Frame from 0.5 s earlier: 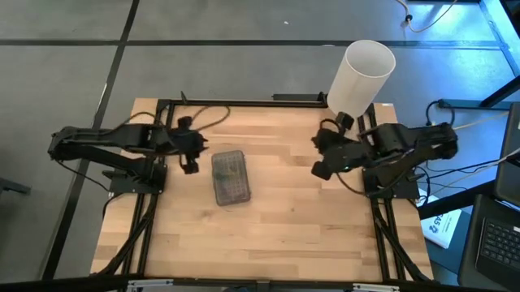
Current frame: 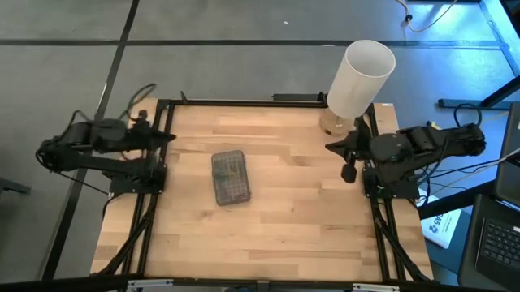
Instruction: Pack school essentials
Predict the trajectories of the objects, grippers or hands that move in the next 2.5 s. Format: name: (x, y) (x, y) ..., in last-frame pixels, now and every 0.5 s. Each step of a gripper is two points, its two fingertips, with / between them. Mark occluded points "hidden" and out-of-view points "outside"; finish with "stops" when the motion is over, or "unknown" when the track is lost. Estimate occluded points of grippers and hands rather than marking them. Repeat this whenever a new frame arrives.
robot's left gripper: (179, 137)/(179, 137) (160, 135)/(160, 135) (177, 143)/(177, 143) (196, 156)/(196, 156) (206, 164)/(206, 164) (206, 164)/(206, 165)
robot's right gripper: (325, 146)/(325, 146) (336, 152)/(336, 152) (340, 156)/(340, 156) (331, 165)/(331, 165) (327, 170)/(327, 170) (327, 173)/(327, 172)

